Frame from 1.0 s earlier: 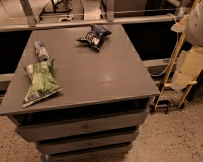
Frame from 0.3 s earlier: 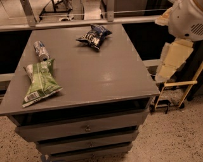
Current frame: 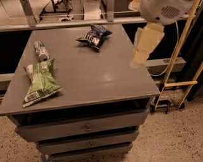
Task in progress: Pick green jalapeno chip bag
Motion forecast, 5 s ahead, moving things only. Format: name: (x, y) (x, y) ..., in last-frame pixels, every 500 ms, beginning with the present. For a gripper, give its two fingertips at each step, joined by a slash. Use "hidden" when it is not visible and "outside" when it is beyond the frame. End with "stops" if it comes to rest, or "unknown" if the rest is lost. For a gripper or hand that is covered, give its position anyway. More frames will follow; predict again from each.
robot gripper with yellow fingers: (135, 66)/(130, 7) (106, 57)/(103, 2) (97, 54)/(95, 0) (90, 55)/(88, 1) (79, 60)/(76, 8) (65, 68)/(62, 19) (52, 76)/(47, 29) (48, 82)/(44, 37) (44, 87)/(41, 45) (42, 91)/(37, 51) (41, 92)/(38, 59)

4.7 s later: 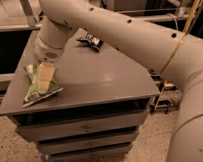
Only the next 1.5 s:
robot gripper with yellow fingers: (42, 92)/(37, 53) (40, 92)/(38, 63) (40, 90)/(39, 68) (40, 86)/(39, 71)

